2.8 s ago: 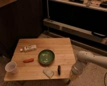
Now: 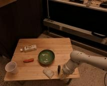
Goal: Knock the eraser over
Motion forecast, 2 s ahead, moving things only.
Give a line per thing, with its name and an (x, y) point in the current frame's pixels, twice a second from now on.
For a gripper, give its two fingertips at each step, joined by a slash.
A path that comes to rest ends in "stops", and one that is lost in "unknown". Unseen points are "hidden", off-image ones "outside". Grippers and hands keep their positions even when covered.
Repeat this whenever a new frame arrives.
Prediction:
robot's right gripper: (60, 77)/(61, 77) (59, 73)/(61, 73) (60, 73)/(61, 73) (59, 75)/(61, 75) (58, 71)/(60, 71)

